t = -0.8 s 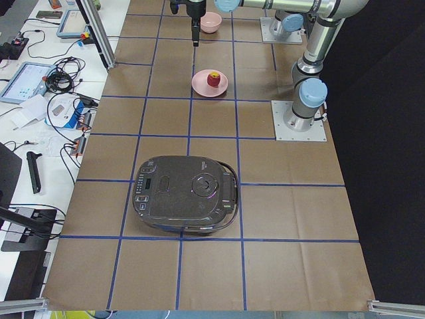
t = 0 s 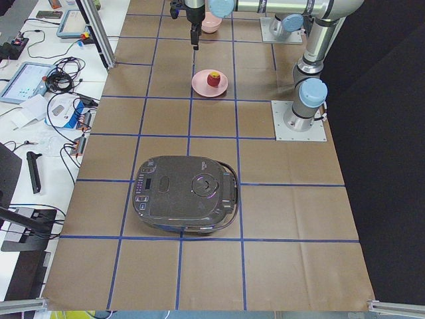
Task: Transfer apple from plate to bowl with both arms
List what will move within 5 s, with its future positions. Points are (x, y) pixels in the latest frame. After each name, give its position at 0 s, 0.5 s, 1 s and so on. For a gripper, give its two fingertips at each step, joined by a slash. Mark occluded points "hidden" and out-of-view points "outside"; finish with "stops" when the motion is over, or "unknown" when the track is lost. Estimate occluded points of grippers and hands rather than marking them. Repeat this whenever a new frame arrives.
red and yellow apple: (213, 79) (213, 79) (213, 79) (213, 79) (212, 77) (210, 73) (207, 61) (205, 46) (206, 42) stops
pink bowl: (211, 23) hidden hidden hidden hidden (201, 20) (205, 28) (210, 39) (209, 44) stops
right gripper: (196, 50)/(195, 45) (200, 60)/(205, 54) (203, 70)/(215, 64) (206, 77)/(220, 72) (205, 77)/(220, 74) (203, 72)/(217, 71) (202, 62)/(213, 58) (202, 50)/(208, 43) (206, 45)/(207, 39) (208, 45)/(207, 38) (211, 44)/(208, 38)
left gripper: outside outside (202, 11)/(201, 6) (205, 14)/(205, 9) (207, 17)/(207, 12) (202, 15)/(202, 12) (204, 22)/(204, 20) (208, 32)/(208, 29) (207, 27)/(207, 22) outside outside

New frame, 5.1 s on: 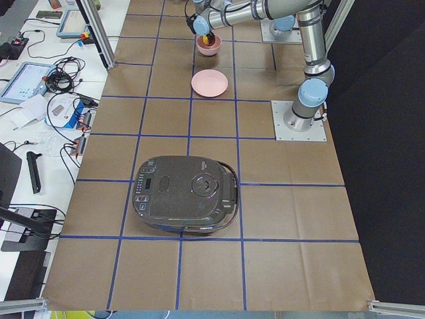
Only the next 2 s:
right gripper: (211, 44)/(208, 38) (212, 47)/(208, 39) (209, 46)/(206, 38) (205, 42)/(203, 35) (201, 44)/(201, 38)

